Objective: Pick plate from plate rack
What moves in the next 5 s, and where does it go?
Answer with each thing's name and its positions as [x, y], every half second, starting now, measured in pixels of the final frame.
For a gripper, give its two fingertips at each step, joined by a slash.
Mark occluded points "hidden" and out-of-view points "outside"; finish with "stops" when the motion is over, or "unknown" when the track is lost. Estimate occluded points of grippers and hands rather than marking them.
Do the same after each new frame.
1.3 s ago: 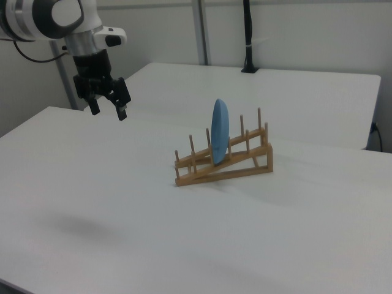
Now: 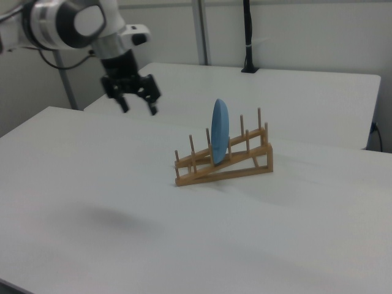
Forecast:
blue plate: [220, 132] [220, 132] [219, 131] [217, 130] [216, 128] [212, 119] [202, 113] [157, 159] [129, 199] [106, 234] [109, 241]
gripper: [155, 113]/[129, 111] [212, 107]/[189, 110] [224, 124]/[213, 126] [226, 117]/[217, 119] [227, 117]/[224, 118] [228, 100]/[226, 101] [221, 97]/[219, 97] [184, 149]/[182, 149] [162, 198]/[160, 198] [144, 224]/[141, 224] [150, 228]/[142, 228]

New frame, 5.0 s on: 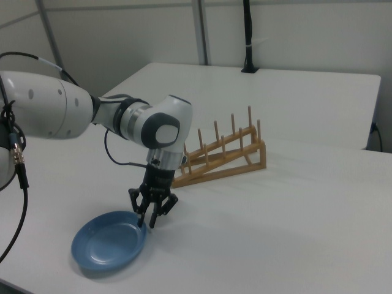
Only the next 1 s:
gripper: [151, 228]/[142, 227] [161, 181]/[129, 177] [131, 135]/[104, 133]

